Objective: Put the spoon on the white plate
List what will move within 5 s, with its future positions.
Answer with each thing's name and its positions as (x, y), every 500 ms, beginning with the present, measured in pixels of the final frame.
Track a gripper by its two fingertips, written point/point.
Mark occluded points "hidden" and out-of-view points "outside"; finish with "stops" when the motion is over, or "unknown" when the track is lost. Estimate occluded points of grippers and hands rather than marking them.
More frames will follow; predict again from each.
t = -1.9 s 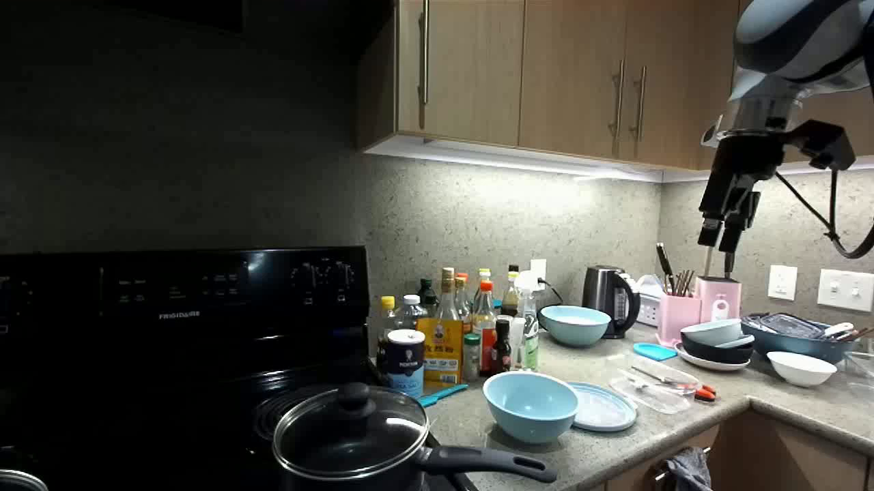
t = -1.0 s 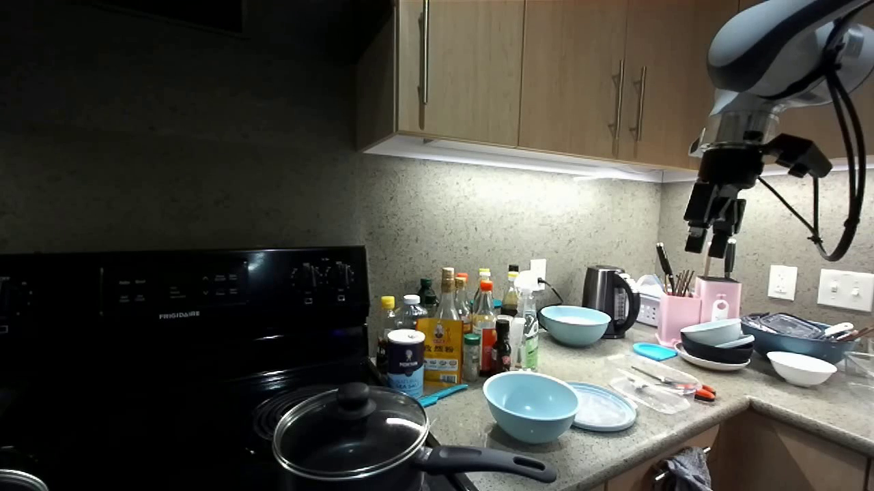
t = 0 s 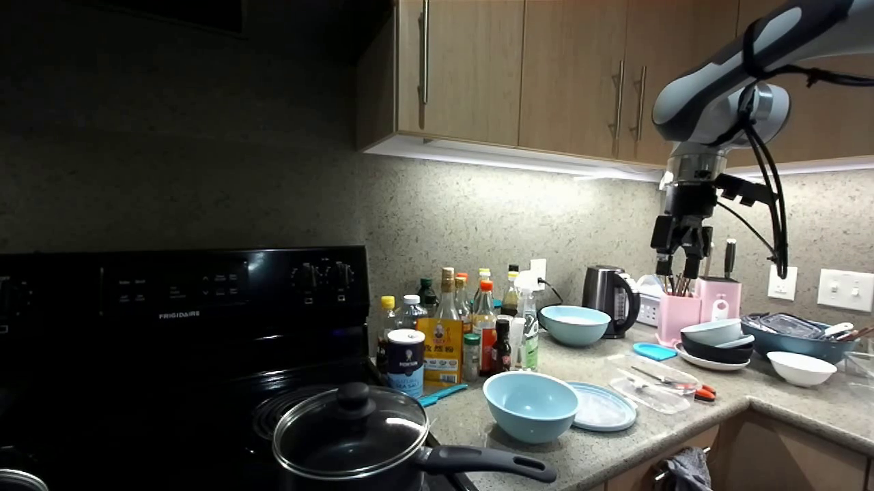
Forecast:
gripper: (690, 279)/(664, 277) (698, 321)/(660, 319) (705, 351)/(665, 350) (700, 350)/(661, 349) (691, 373)/(651, 372) (714, 391)/(670, 390) (715, 387)/(671, 385) (704, 380)/(663, 380) (695, 376)/(660, 379) (696, 384)/(664, 388) (694, 382)/(663, 386)

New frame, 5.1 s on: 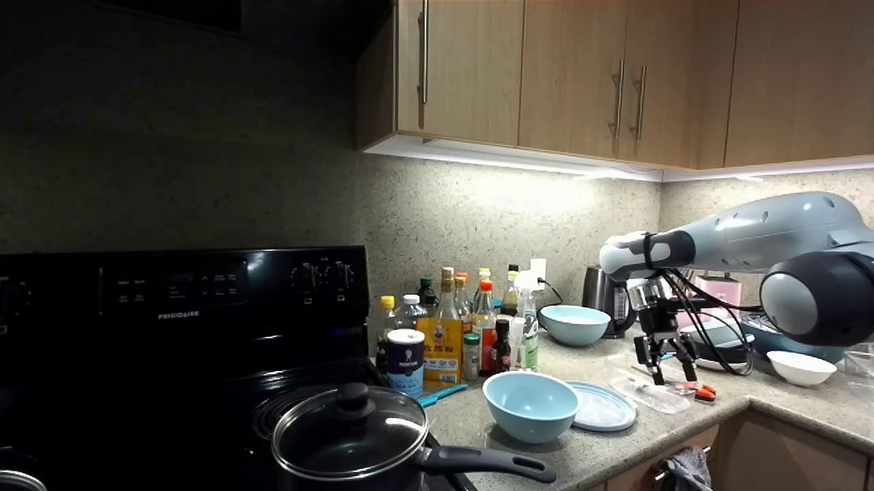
gripper: (693, 382)/(662, 386) (686, 386)/(670, 388) (683, 387)/(676, 388) (684, 388)/(678, 389) (690, 387)/(669, 390) (696, 388)/(667, 392) (694, 388)/(662, 391) (676, 383)/(641, 384) (675, 386)/(640, 387) (677, 397)/(649, 398) (672, 402)/(662, 403)

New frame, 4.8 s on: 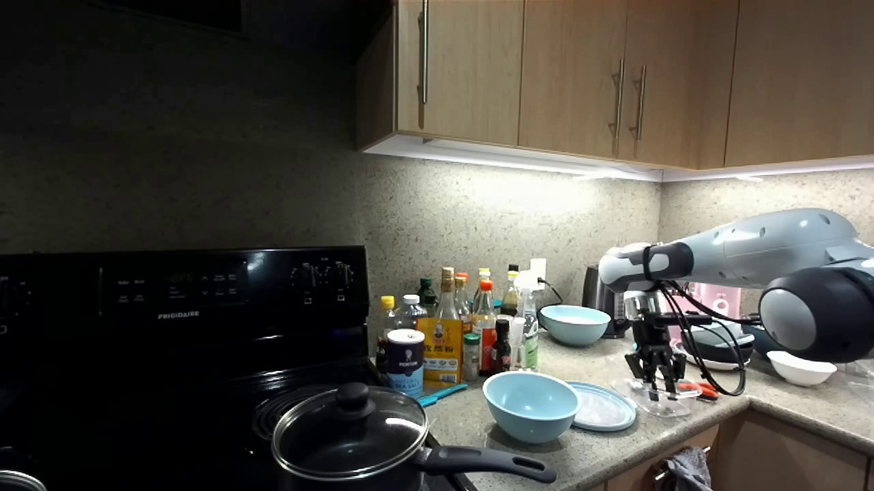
metal spoon: (657, 390) (659, 378) (647, 337) (631, 327) (618, 331) (606, 336) (598, 354) (592, 374) (590, 395) (600, 411) (602, 412)
gripper: (674, 401)/(656, 402) (668, 395)/(664, 396) (654, 346)/(650, 347) (637, 336)/(633, 336) (635, 337)/(631, 337) (613, 348)/(610, 348) (599, 380)/(595, 380) (597, 385)/(593, 385) (596, 410)/(592, 410) (601, 409)/(588, 409) (605, 395)/(577, 395)

